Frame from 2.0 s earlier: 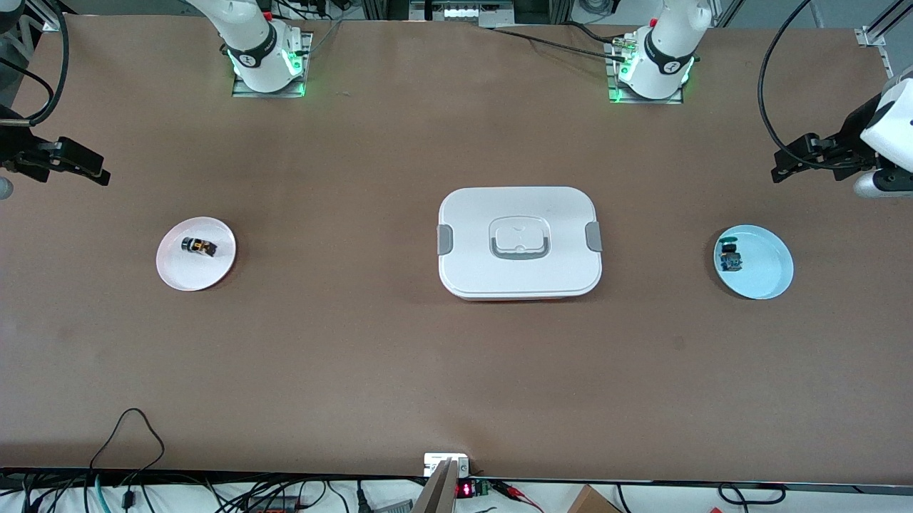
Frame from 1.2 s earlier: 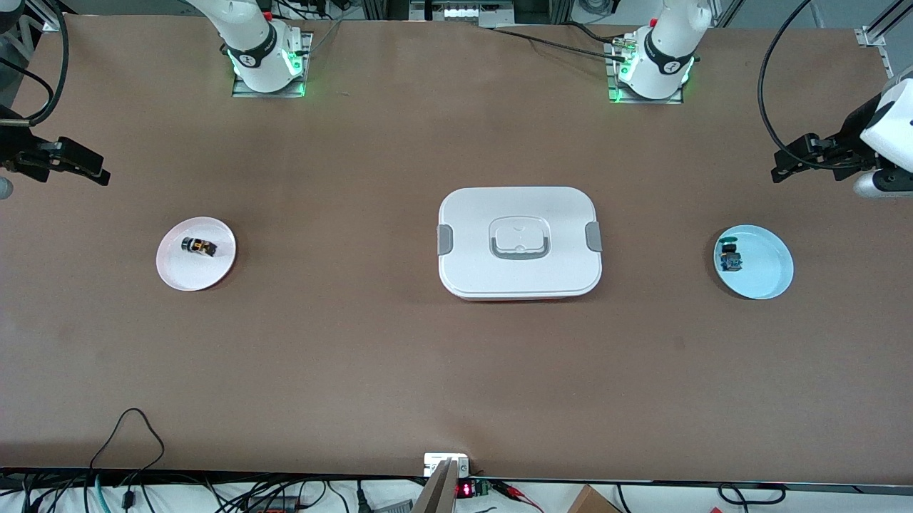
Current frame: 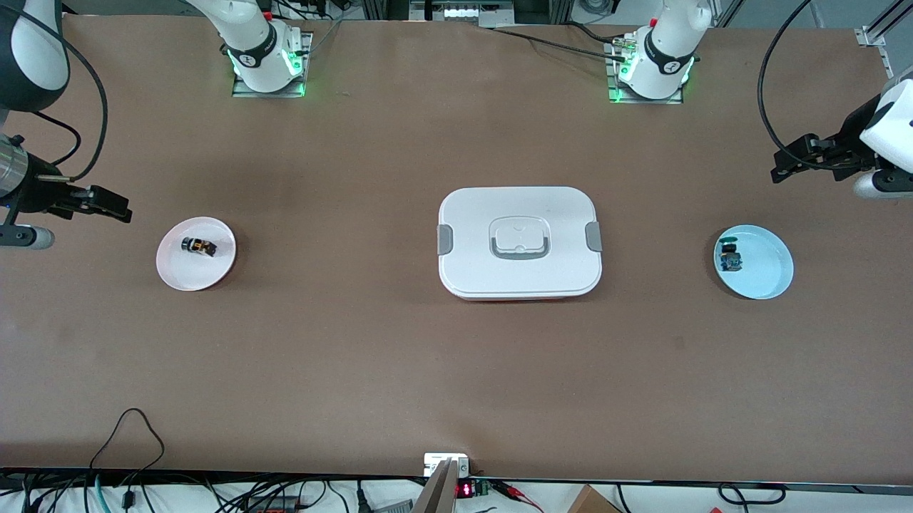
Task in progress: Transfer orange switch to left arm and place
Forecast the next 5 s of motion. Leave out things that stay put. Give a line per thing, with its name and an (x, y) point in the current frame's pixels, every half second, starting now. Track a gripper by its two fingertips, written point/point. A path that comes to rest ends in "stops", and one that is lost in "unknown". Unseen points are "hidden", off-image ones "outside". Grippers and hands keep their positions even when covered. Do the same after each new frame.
robot's right gripper: (74, 214)/(127, 217) (92, 240)/(142, 243) (115, 257)/(160, 262) (152, 254)/(191, 257) (167, 249)/(205, 254) (178, 245)/(214, 251) (179, 243)/(215, 249) (182, 242)/(216, 248) (189, 240)/(216, 244) (192, 238)/(221, 240) (190, 251)/(224, 247)

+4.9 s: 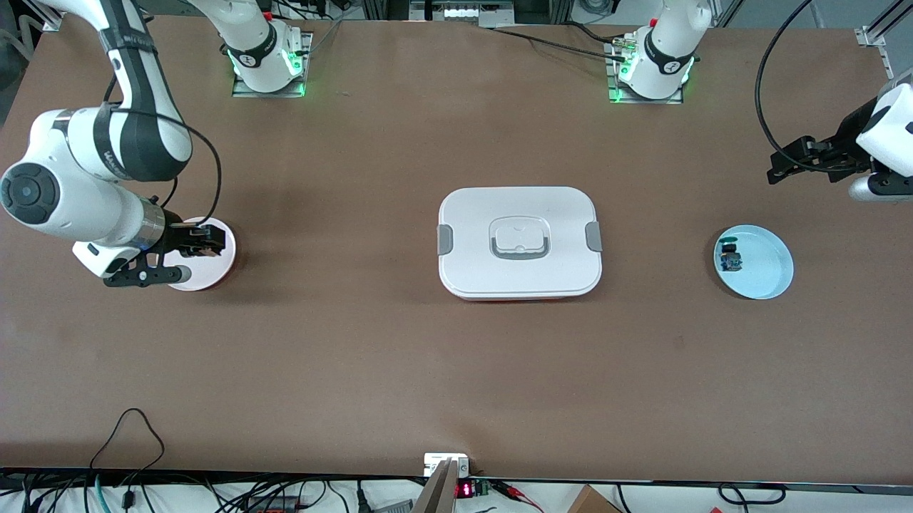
orange and black switch: (210, 242) (249, 239) (323, 209) (398, 197) (431, 184) (463, 171) (487, 159) (509, 147) stops
robot's left gripper: (771, 179)/(826, 178) (760, 171)/(812, 171) (723, 131)/(750, 140) (753, 150)/(733, 157) (694, 156)/(667, 179) (607, 172)/(591, 191) (550, 179)/(539, 192) (510, 157)/(509, 167) (507, 143)/(511, 149) (504, 135)/(508, 140) (501, 137)/(503, 140)
robot's right gripper: (188, 247)/(220, 245) (227, 247)/(263, 234) (309, 230)/(339, 201) (401, 216)/(424, 178) (444, 196)/(459, 152) (471, 199)/(478, 153) (504, 181)/(509, 133) (521, 174)/(523, 127) stops

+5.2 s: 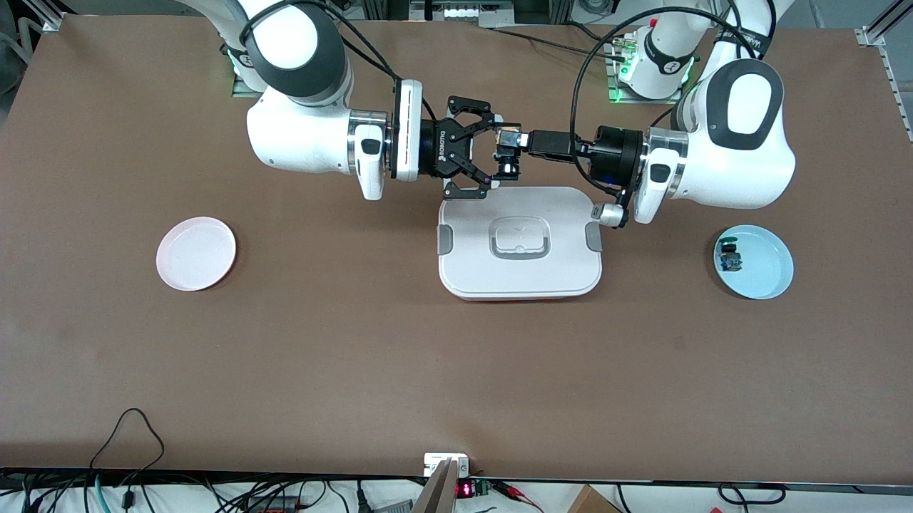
orange and black switch: (508, 152) (511, 154) (521, 160) (624, 178) (727, 197) (773, 219) (771, 244) (770, 262) stops
robot's left gripper: (501, 137)/(504, 141) (504, 139)/(506, 142) (515, 147)/(517, 150) (605, 160)/(610, 163) (723, 185)/(735, 187) (784, 219)/(800, 221) (769, 244)/(784, 247) (760, 254)/(774, 255) (761, 260)/(775, 260) (758, 260)/(779, 261) (766, 262)/(809, 264)
robot's right gripper: (518, 176)/(520, 131) (514, 181)/(517, 126) (510, 185)/(513, 125) (463, 202)/(471, 145) (421, 209)/(425, 151) (352, 217)/(351, 162) (327, 210)/(328, 159) (291, 206)/(299, 162) (238, 206)/(265, 180) (207, 190)/(248, 184) (142, 198)/(195, 200)

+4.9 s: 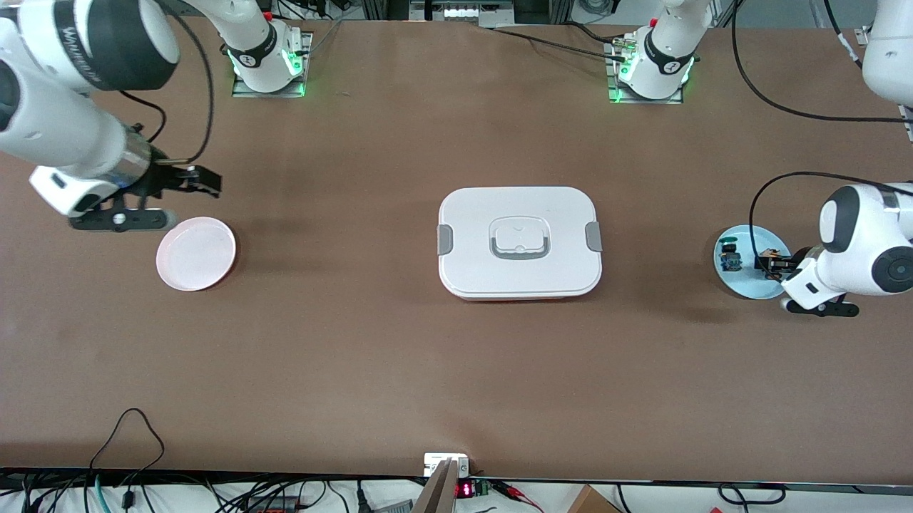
robot's left gripper: (761, 262)/(803, 265) (797, 255)/(849, 256) (801, 236)/(859, 241) (787, 199)/(843, 204) (780, 175)/(835, 177) (781, 175)/(836, 177) (783, 175)/(838, 177) (791, 181)/(845, 182) (795, 184)/(851, 184) (799, 190)/(856, 190) (802, 195)/(859, 195)
robot's right gripper: (159, 194)/(211, 194) (86, 205)/(140, 213) (80, 208)/(134, 214) (80, 198)/(134, 201) (61, 205)/(118, 208) (64, 203)/(120, 206) (60, 195)/(115, 199) (61, 194)/(116, 198) (58, 184)/(114, 188) (65, 184)/(120, 187) (66, 184)/(121, 187)

